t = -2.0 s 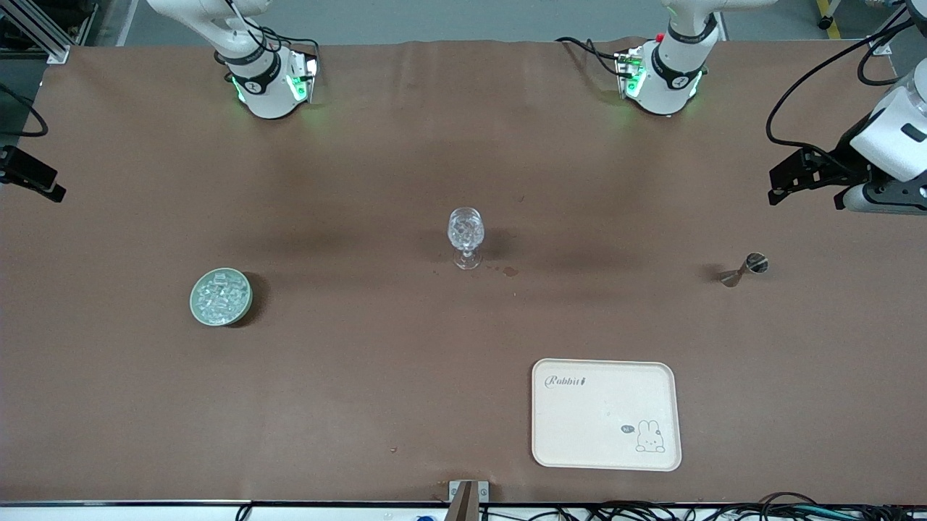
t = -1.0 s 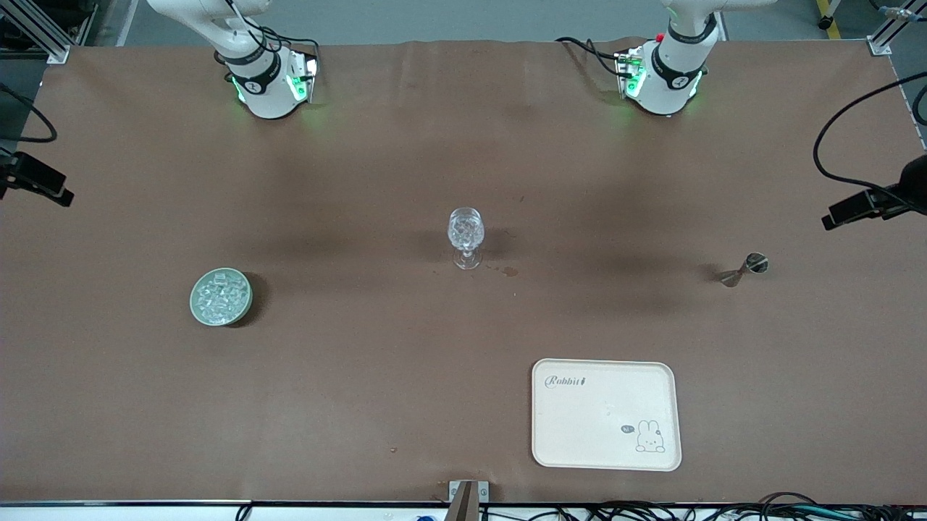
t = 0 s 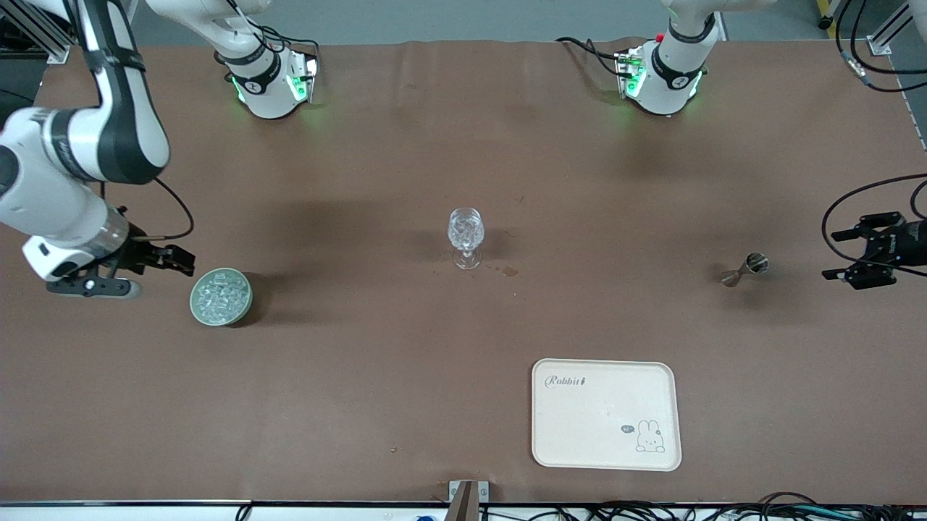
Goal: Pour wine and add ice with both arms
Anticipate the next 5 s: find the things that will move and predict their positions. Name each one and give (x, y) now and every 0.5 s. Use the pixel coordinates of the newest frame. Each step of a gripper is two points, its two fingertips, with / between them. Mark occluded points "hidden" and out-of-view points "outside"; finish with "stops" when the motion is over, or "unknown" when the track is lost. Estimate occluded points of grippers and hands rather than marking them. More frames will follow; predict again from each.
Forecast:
clear ice cube: (222, 297) (222, 297) (222, 297) (222, 297) (222, 297) (222, 297) (222, 296) (219, 297) (195, 304) (132, 274) (67, 242)
robot's left gripper: (823, 275)/(831, 240) (786, 282)/(784, 247) (762, 287)/(755, 252) (750, 289)/(740, 254) (742, 283)/(733, 257) (740, 283)/(732, 262) stops
robot's right gripper: (144, 270)/(190, 272) (177, 289)/(218, 290) (192, 302)/(225, 303) (200, 303)/(226, 304) (204, 301)/(228, 302) (209, 299)/(227, 300) (215, 299)/(226, 299) (215, 296)/(226, 296) (184, 302)/(196, 303) (103, 276)/(118, 277) (50, 227)/(67, 229)

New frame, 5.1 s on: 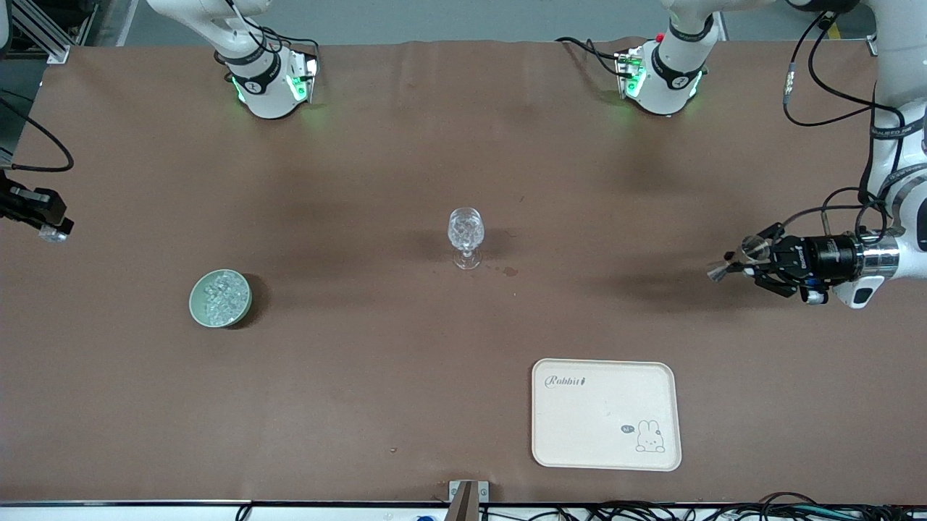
metal jigger: (737, 258) (690, 236) (598, 229) (532, 230) (501, 229) (495, 232) (491, 233) stops
robot's left gripper: (729, 269)/(727, 258) (677, 246)/(678, 236) (587, 241)/(590, 231) (527, 242)/(530, 233) (499, 239)/(502, 231) stops

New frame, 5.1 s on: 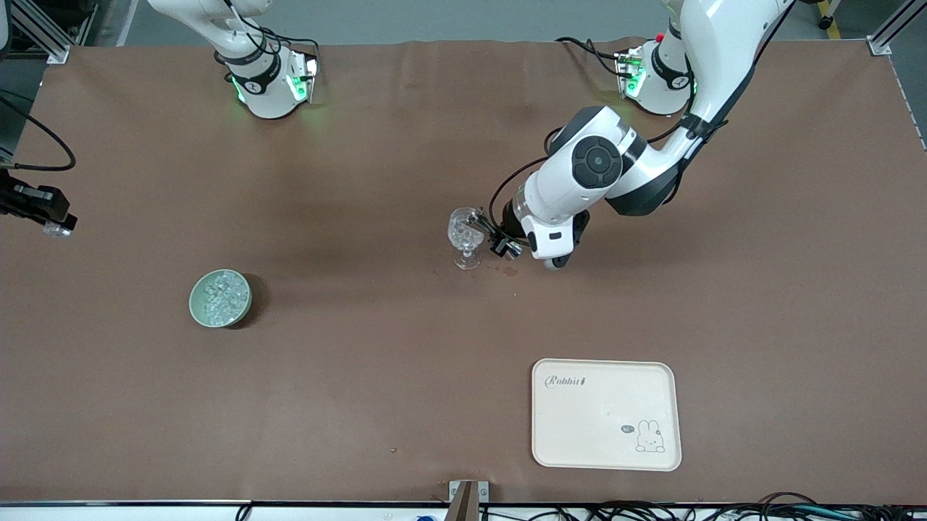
metal jigger: (488, 229) (489, 229) (508, 229) (577, 260) (600, 304) (603, 353) (607, 401) (615, 418) (622, 420) stops
clear ice cube: (56, 230) (56, 230) (56, 230) (126, 223) (224, 223) (330, 225) (436, 227) (465, 229) stops
robot's left gripper: (492, 241)/(497, 234) (494, 243)/(499, 235) (508, 243)/(512, 234) (570, 269)/(572, 259) (611, 335)/(610, 324) (619, 397)/(615, 386) (607, 420)/(602, 411) (612, 430)/(607, 420) (621, 429)/(614, 420) (628, 431)/(614, 412) (645, 425)/(617, 388)
robot's right gripper: (55, 222)/(72, 224) (55, 222)/(72, 224) (56, 222)/(72, 224) (104, 219)/(120, 221) (289, 181)/(305, 183) (417, 184)/(430, 187) (459, 210)/(471, 214) (460, 211)/(472, 214) (458, 214)/(470, 217) (458, 215)/(470, 218) (450, 212)/(477, 219)

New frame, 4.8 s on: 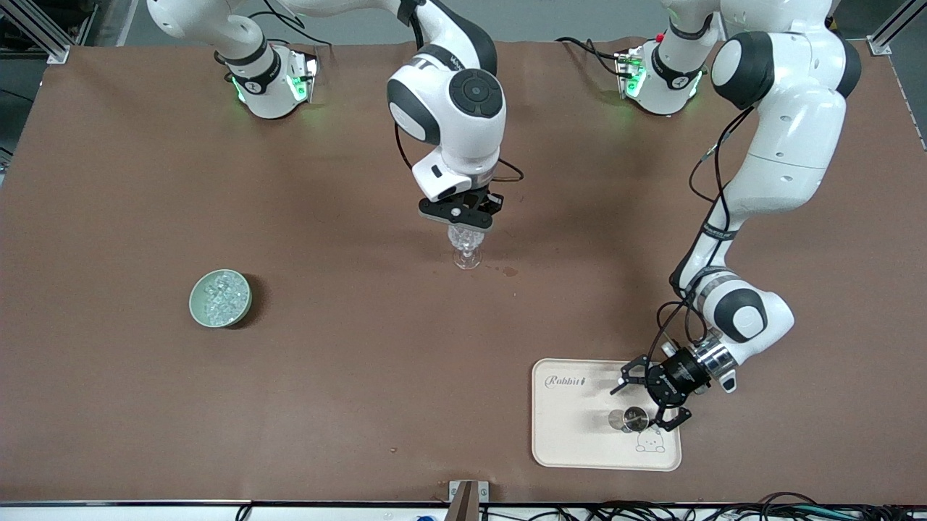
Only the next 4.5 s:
robot's left gripper: (638, 430)/(613, 397) (655, 420)/(626, 382) (679, 409)/(662, 368) (709, 407)/(717, 370) (735, 414)/(742, 376) (762, 355)/(798, 331) (777, 273)/(834, 266) (751, 202)/(808, 198) (741, 213)/(798, 212) (738, 220)/(794, 218)
robot's right gripper: (456, 215)/(470, 218) (443, 211)/(478, 220) (366, 226)/(415, 244) (170, 224)/(222, 249) (14, 205)/(75, 221) outside/(52, 193) (3, 184)/(64, 194) stops

